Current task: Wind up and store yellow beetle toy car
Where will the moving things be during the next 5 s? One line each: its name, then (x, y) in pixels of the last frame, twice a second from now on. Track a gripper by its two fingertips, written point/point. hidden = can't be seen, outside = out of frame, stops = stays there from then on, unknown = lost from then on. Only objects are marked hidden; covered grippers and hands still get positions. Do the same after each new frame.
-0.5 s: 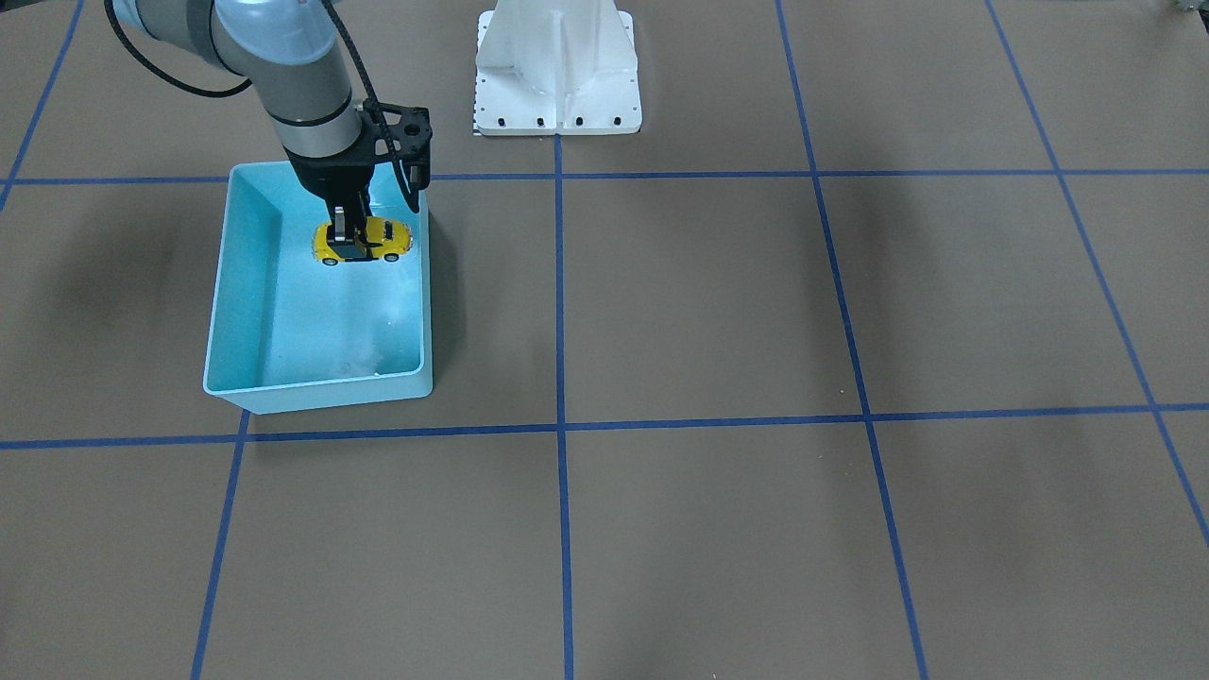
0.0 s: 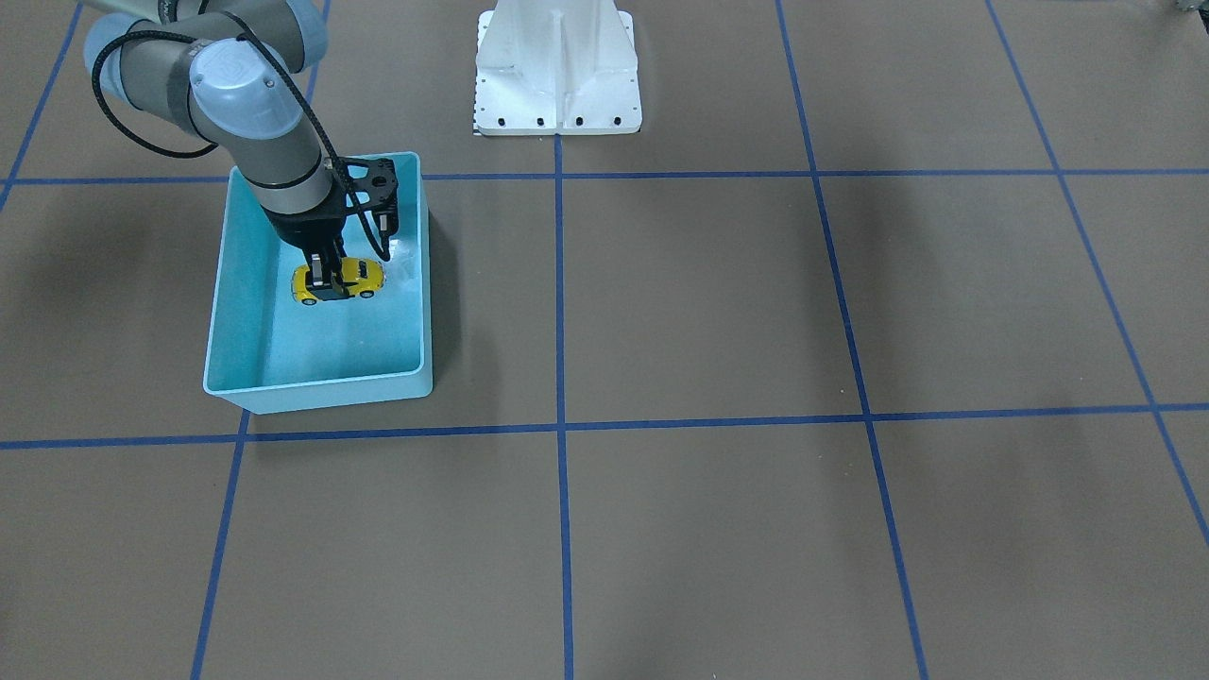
robot's right gripper: (335, 271)/(336, 301) (334, 281)/(335, 312) (326, 250)/(326, 309) (153, 239)/(117, 310) outside outside outside outside outside stops

